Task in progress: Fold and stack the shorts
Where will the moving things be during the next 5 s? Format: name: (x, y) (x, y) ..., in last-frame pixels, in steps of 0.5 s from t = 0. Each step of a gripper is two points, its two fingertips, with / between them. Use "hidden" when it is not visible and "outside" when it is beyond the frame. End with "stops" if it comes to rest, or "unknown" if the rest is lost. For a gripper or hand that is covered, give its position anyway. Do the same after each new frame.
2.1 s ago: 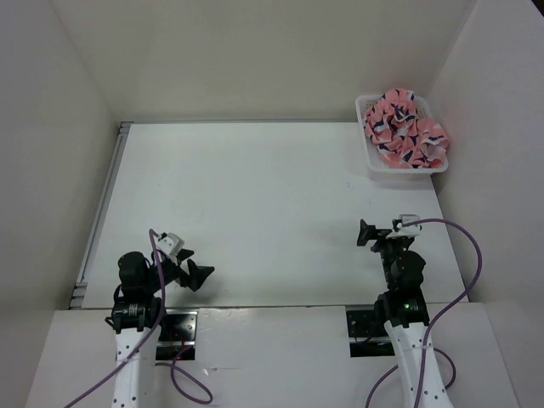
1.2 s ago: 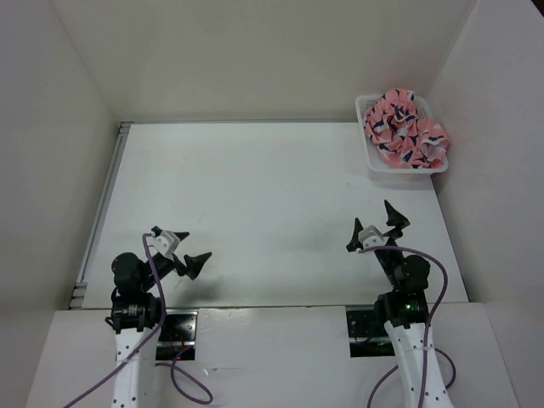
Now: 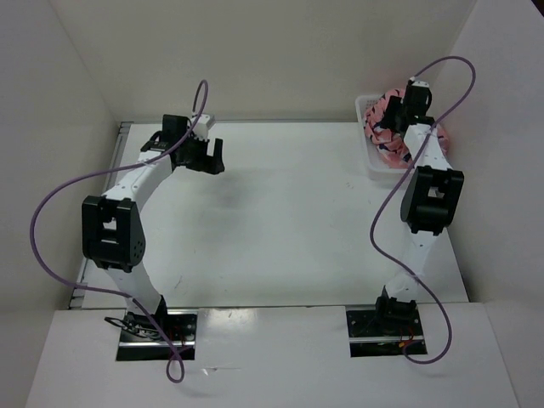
pink shark-print shorts: (405, 133) (405, 132) (403, 125) (383, 67) (301, 81) (252, 194) (261, 201) (274, 202) (274, 202) (278, 200) (308, 173)
robot's left gripper: (202, 163)/(224, 168) (205, 164)/(228, 170) (205, 162)/(227, 168) (203, 145)/(227, 152) (171, 133)/(199, 139) (178, 171)/(204, 178) (185, 185)/(210, 190) (197, 171)/(217, 171) (211, 183)/(229, 185) (226, 187)/(226, 187) (157, 92)/(157, 92)
robot's right gripper: (385, 123)/(402, 128) (376, 132)/(387, 136) (389, 123)/(389, 123) outside outside (292, 137)/(292, 137) (314, 151)/(314, 151) (322, 160)/(322, 160) (322, 162)/(322, 162) (324, 160)/(324, 160) (329, 95)/(329, 95)

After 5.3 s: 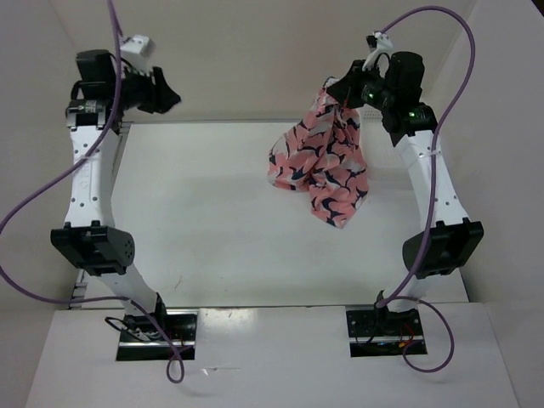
pink shark-print shorts: (325, 158) (319, 169) (314, 180) (317, 181) (318, 182) (313, 179) (304, 174) (289, 157) (259, 124) (251, 146) (278, 174)
robot's left gripper: (170, 96)/(184, 100) (235, 171)/(249, 174) (246, 192)/(261, 200) (255, 205)/(271, 216) (252, 201)/(268, 213) (269, 212)/(269, 212) (259, 208)/(259, 208) (207, 116)/(207, 116) (134, 63)/(134, 63) (107, 36)/(107, 36) (202, 87)/(202, 87)
robot's right gripper: (327, 90)/(327, 90) (327, 111)/(327, 111) (332, 124)/(332, 124) (336, 132)/(336, 132) (339, 135)/(339, 135) (343, 134)/(343, 134) (343, 133)/(343, 133) (345, 112)/(345, 112) (355, 99)/(355, 99) (357, 104)/(357, 104) (340, 137)/(340, 137)

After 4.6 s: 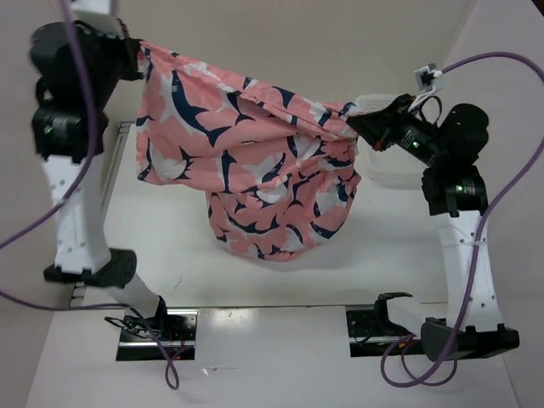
pink shark-print shorts: (250, 155) (287, 181) (295, 180) (298, 198) (298, 212) (298, 212) (298, 213) (298, 211) (269, 187) (245, 127) (247, 163)
robot's left gripper: (138, 41)/(138, 41) (214, 89)/(214, 89) (223, 137)/(223, 137) (223, 194)/(223, 194) (233, 244)/(240, 247) (214, 191)/(231, 195) (225, 207)/(245, 212) (249, 220)/(256, 222) (231, 181)/(231, 181) (195, 122)/(195, 122) (185, 148)/(185, 148)
robot's right gripper: (349, 117)/(349, 117) (345, 134)/(345, 134) (348, 162)/(348, 162) (365, 168)/(365, 168) (364, 220)/(376, 209) (366, 219)/(385, 202) (361, 217)/(381, 205) (360, 218)/(368, 214) (317, 197)/(317, 197) (299, 146)/(299, 146) (301, 180)/(301, 180)

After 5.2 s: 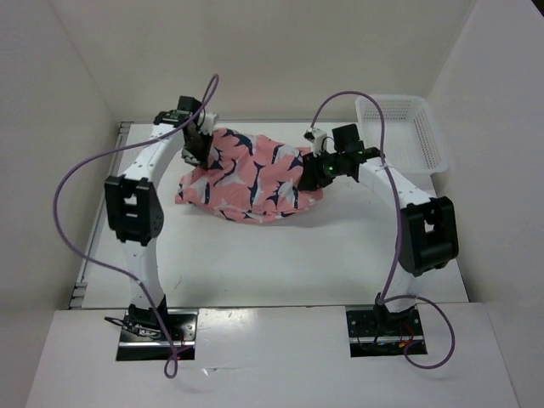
pink shark-print shorts: (248, 178) (252, 184) (252, 184) (252, 184) (253, 184) (256, 183) (256, 187) (256, 188) (257, 188) (258, 185) (255, 173)
robot's left gripper: (202, 167)/(206, 168) (175, 154)/(199, 156) (175, 206)/(196, 204) (181, 208)/(197, 206) (189, 203)/(189, 203) (189, 179)/(189, 179) (189, 217)/(194, 217) (186, 215)/(200, 214) (192, 213)/(206, 210) (204, 207)/(204, 207) (185, 136)/(185, 136)
robot's right gripper: (297, 188)/(304, 185) (309, 173)/(327, 167) (314, 199)/(329, 194) (312, 206)/(327, 201) (317, 191)/(317, 191) (326, 183)/(326, 183) (324, 212)/(341, 206) (321, 210)/(339, 206) (327, 208)/(329, 207) (328, 203)/(330, 202) (323, 144)/(325, 144)

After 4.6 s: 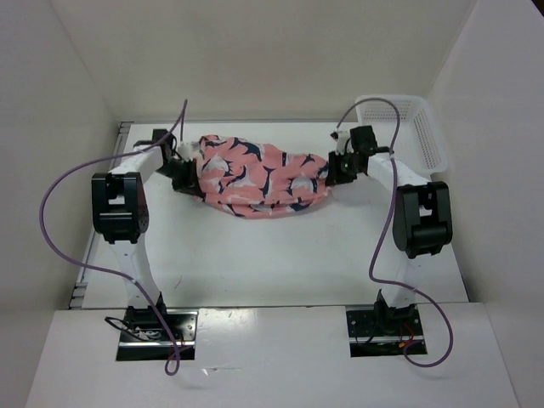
pink shark-print shorts: (258, 177) (254, 172) (254, 187) (255, 196) (256, 196) (256, 196) (257, 198) (258, 203) stops
robot's left gripper: (202, 196)/(202, 196) (184, 149)/(184, 149) (189, 209)/(203, 208) (184, 212)/(203, 210) (193, 215)/(205, 214) (205, 219)/(205, 219) (200, 204)/(200, 204) (195, 240)/(195, 240) (182, 220)/(199, 219) (198, 181)/(215, 184) (202, 171)/(218, 174)
robot's right gripper: (326, 184)/(329, 183) (323, 159)/(325, 158) (328, 202)/(330, 201) (333, 200)/(335, 200) (333, 202)/(335, 202) (334, 204)/(336, 203) (335, 211)/(337, 211) (335, 209)/(338, 208) (336, 202)/(338, 201) stops

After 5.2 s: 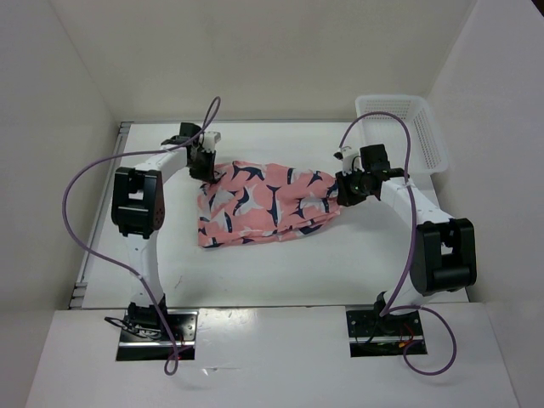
pink shark-print shorts: (259, 204) (260, 203) (260, 203) (260, 203) (263, 201) (267, 197) (275, 193) (291, 187) (291, 188) (288, 189) (284, 189)
robot's left gripper: (213, 181)/(213, 181) (195, 170)/(199, 170) (199, 162)/(218, 164) (256, 170)/(266, 175) (272, 172)/(284, 178) (279, 171)/(294, 179) (234, 147)/(254, 155) (225, 197)/(241, 202) (251, 196)/(251, 196) (254, 192)/(254, 192) (255, 192)/(255, 192)
robot's right gripper: (339, 202)/(341, 201) (341, 203)/(343, 202) (341, 199)/(343, 198) (340, 199)/(342, 198) (339, 199)/(341, 198) (341, 188)/(343, 187) (346, 179)/(349, 178) (354, 165)/(357, 164) (340, 158)/(343, 156) (283, 181)/(285, 179) (266, 188)/(267, 185)

